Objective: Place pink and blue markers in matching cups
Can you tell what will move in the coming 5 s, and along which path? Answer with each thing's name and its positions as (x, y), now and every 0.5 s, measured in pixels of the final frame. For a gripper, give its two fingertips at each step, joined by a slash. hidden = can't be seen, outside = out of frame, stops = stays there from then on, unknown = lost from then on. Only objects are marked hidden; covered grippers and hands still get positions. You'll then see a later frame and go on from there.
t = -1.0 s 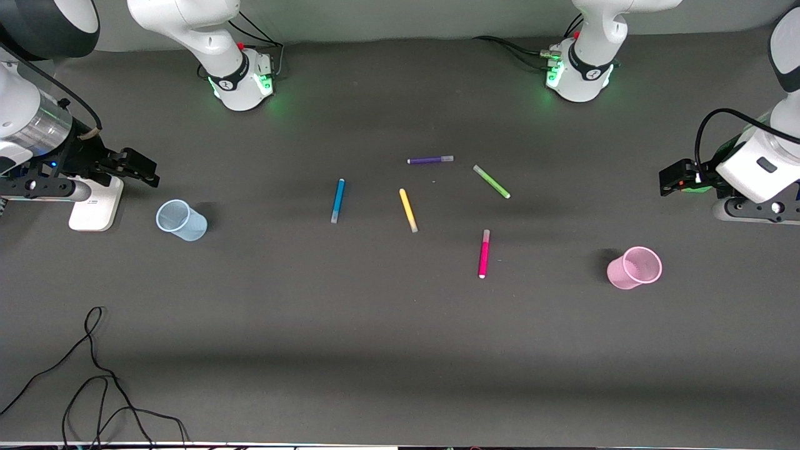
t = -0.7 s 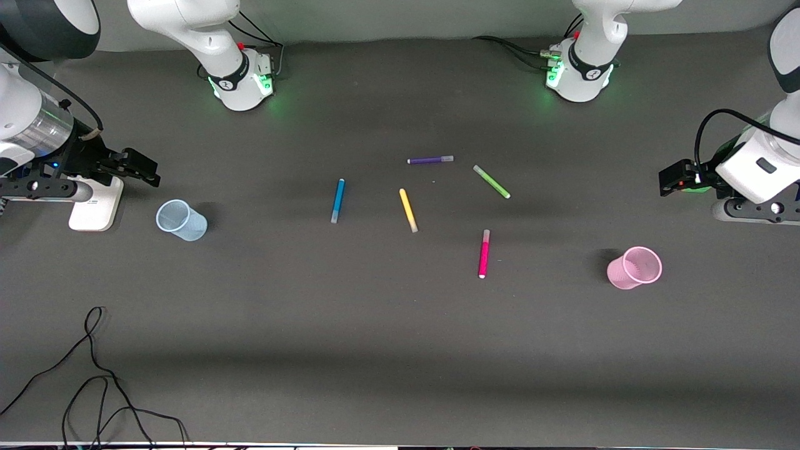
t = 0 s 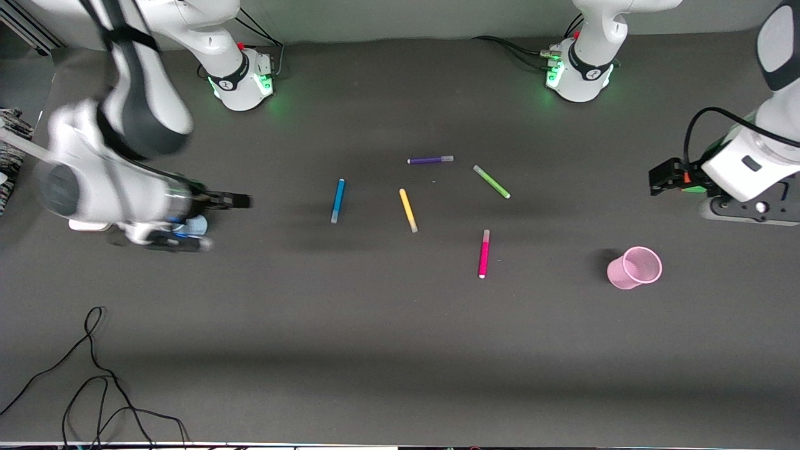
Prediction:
blue marker: (338, 200) (338, 200) (338, 200) (338, 200) (338, 200) (334, 199) (330, 197) (310, 197) (237, 198) (166, 201) (155, 222)
pink marker: (484, 254) (484, 254) (484, 254) (484, 254) (484, 254) (484, 254) (484, 255) (500, 255) (565, 255) (630, 255) (664, 247)
robot's left gripper: (654, 191)/(706, 195) (576, 190)/(623, 199) (503, 208)/(544, 219) (483, 231)/(519, 239) (470, 240)/(503, 247) (472, 232)/(502, 239) (482, 236)/(489, 238) (483, 241)/(489, 242) (524, 239)/(531, 240) (626, 227)/(633, 227) (659, 219)/(666, 219)
robot's right gripper: (211, 201)/(247, 202) (290, 197)/(322, 201) (310, 207)/(339, 215) (316, 213)/(344, 220) (322, 213)/(343, 219) (330, 215)/(336, 216) (331, 215)/(336, 217) (305, 211)/(311, 212) (241, 210)/(248, 211) (147, 214)/(154, 215) (142, 231)/(149, 231)

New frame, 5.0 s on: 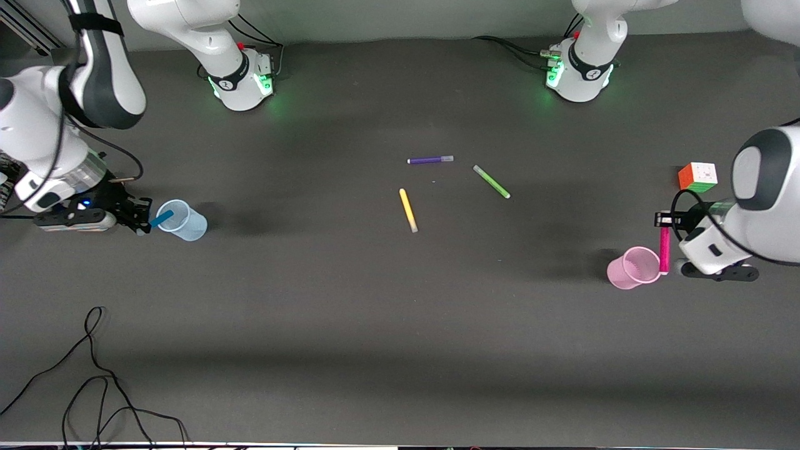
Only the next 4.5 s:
blue marker: (155, 222) (160, 223) (169, 223) (176, 224) stops
pink marker: (665, 248) (649, 240) (644, 248) (640, 256) stops
robot's left gripper: (659, 219)/(667, 219) (648, 210)/(656, 210) (643, 216)/(650, 217) (639, 223)/(654, 224) (645, 235)/(686, 237) (669, 230)/(716, 232) (675, 206)/(726, 209) (668, 193)/(720, 196) stops
robot's right gripper: (141, 231)/(148, 230) (147, 229)/(154, 229) (155, 225)/(161, 225) (147, 225)/(170, 224) (134, 226)/(169, 224) (118, 223)/(157, 218) (84, 206)/(130, 200) (94, 178)/(139, 175) (102, 183)/(148, 180) (103, 187)/(148, 186)

